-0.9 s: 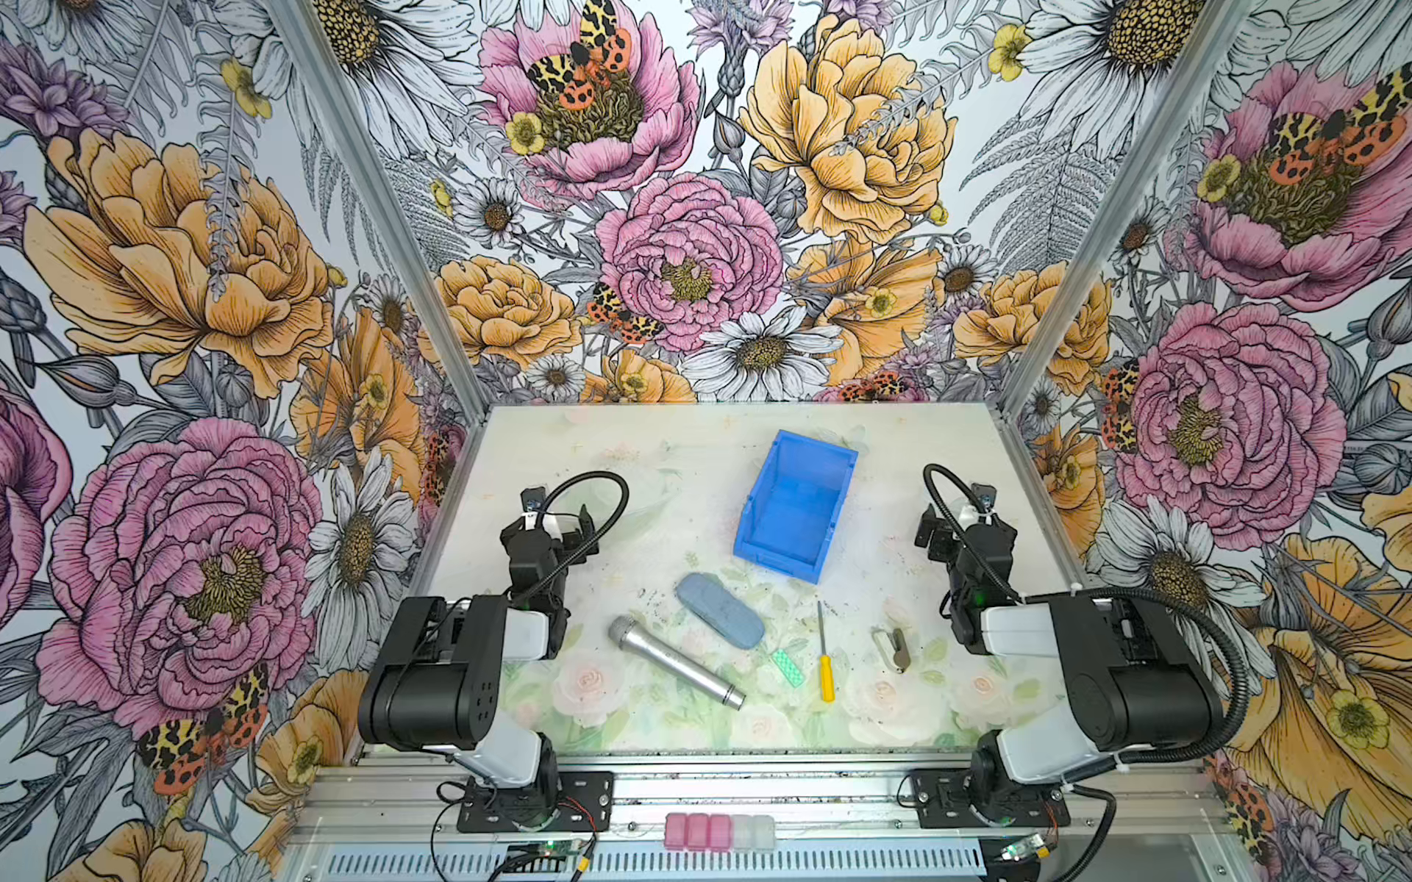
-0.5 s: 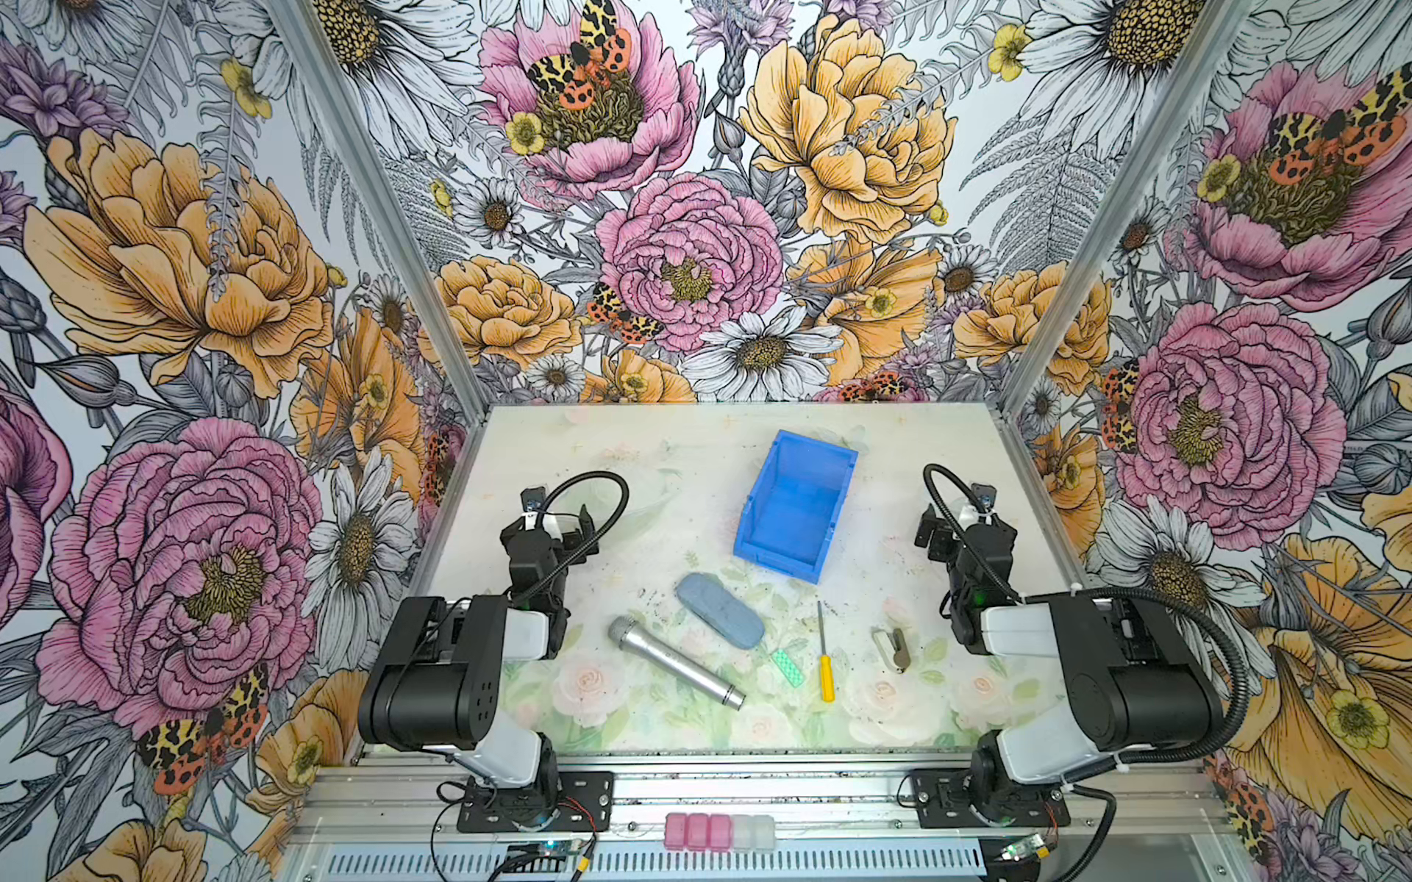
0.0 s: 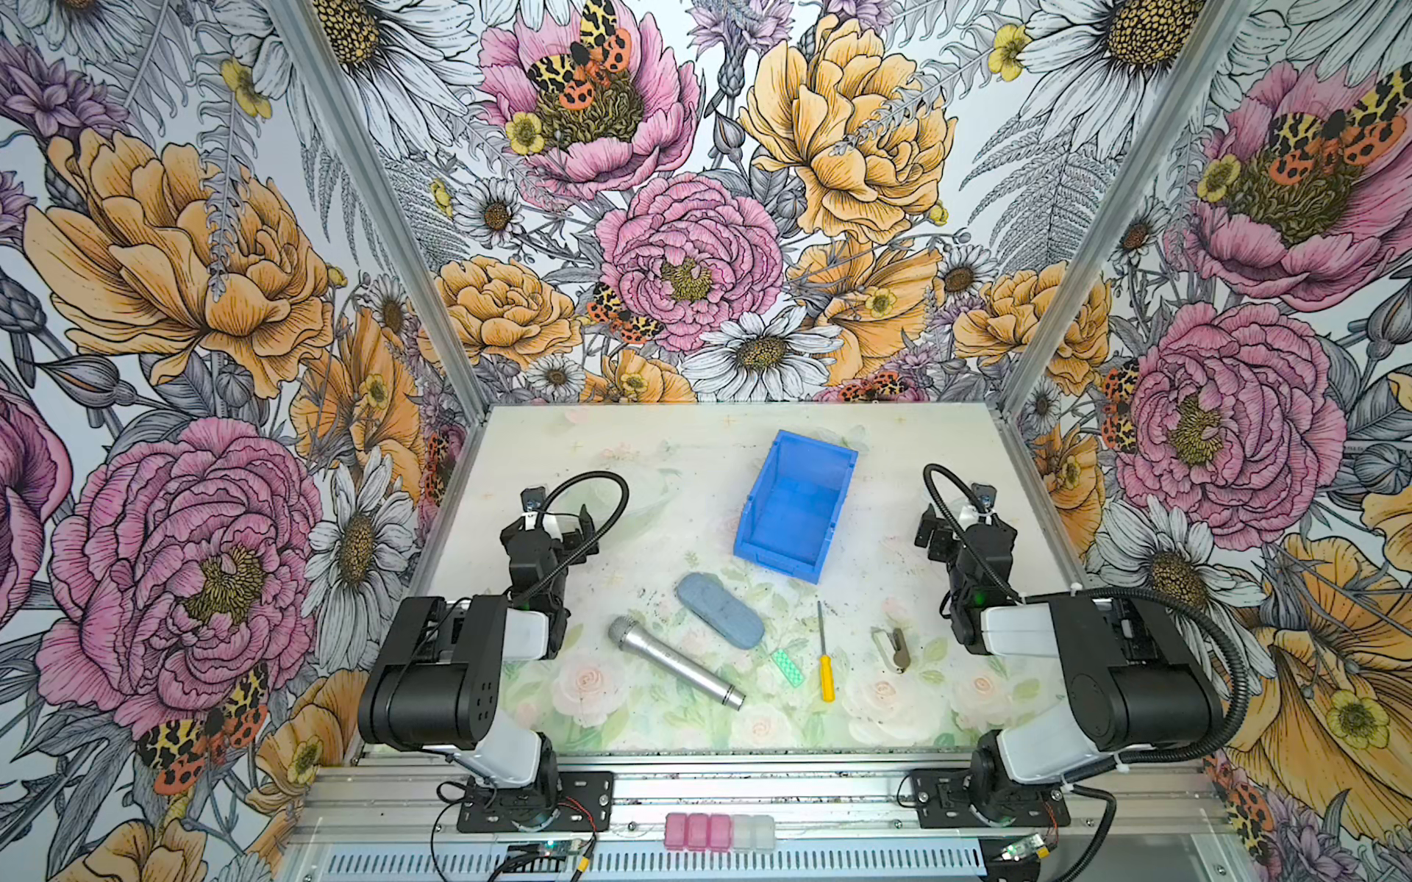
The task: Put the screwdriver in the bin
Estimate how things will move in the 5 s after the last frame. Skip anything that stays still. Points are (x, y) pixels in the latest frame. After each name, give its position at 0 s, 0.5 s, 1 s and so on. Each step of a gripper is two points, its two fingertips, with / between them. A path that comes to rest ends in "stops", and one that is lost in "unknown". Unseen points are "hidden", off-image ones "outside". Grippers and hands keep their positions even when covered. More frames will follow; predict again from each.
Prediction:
yellow-handled screwdriver: (825, 655) (825, 655) (825, 655) (825, 655) (825, 655) (825, 655) (825, 655) (834, 653) (818, 616) (803, 580) (797, 503)
left gripper: (536, 525)/(589, 525) (527, 501)/(580, 499) (554, 494)/(600, 501) (682, 558)/(708, 576) (717, 613)/(735, 635) (721, 637)/(739, 659) (721, 639)/(741, 661) (721, 639)/(741, 661) (707, 615)/(727, 636) (693, 591)/(713, 611) (716, 558)/(736, 578)
right gripper: (922, 531)/(973, 525) (924, 509)/(971, 499) (900, 536)/(922, 507) (856, 620)/(865, 587) (827, 655)/(832, 620) (805, 670)/(834, 657) (819, 681)/(841, 677) (825, 681)/(845, 677) (812, 646)/(830, 642) (799, 611)/(814, 606) (789, 530)/(805, 529)

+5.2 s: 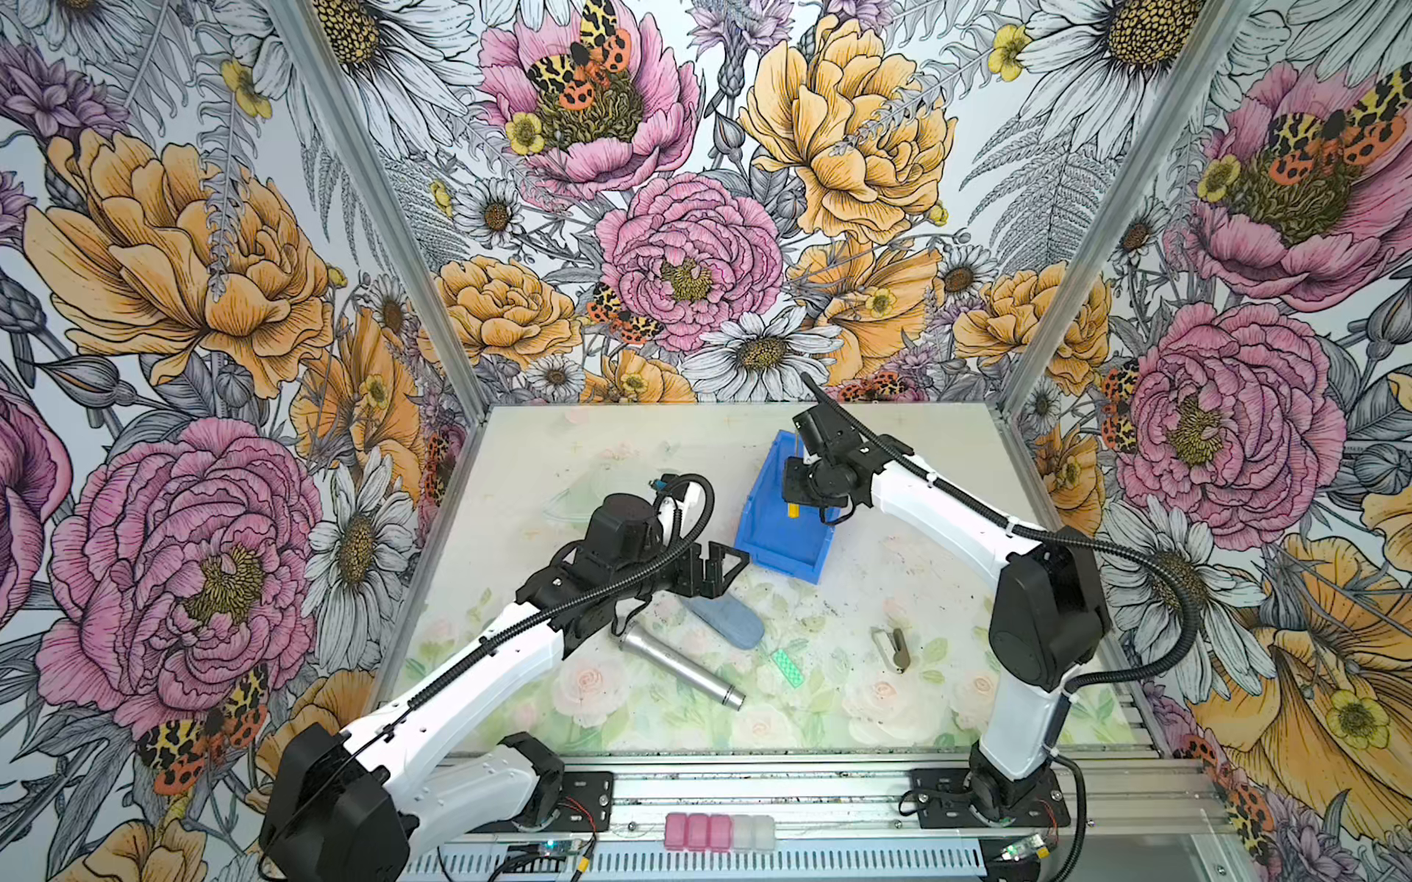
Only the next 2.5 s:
yellow-handled screwdriver: (794, 472) (794, 494) (786, 501) (777, 507) stops
left gripper: (726, 545)/(746, 564) (728, 536)/(748, 556) (691, 532)/(717, 546) (653, 527)/(687, 537) (605, 529)/(646, 534) (538, 540)/(591, 540)
right gripper: (785, 498)/(801, 498) (783, 518)/(801, 518) (787, 502)/(803, 493) (790, 486)/(806, 467) (820, 493)/(844, 473) (891, 536)/(934, 524)

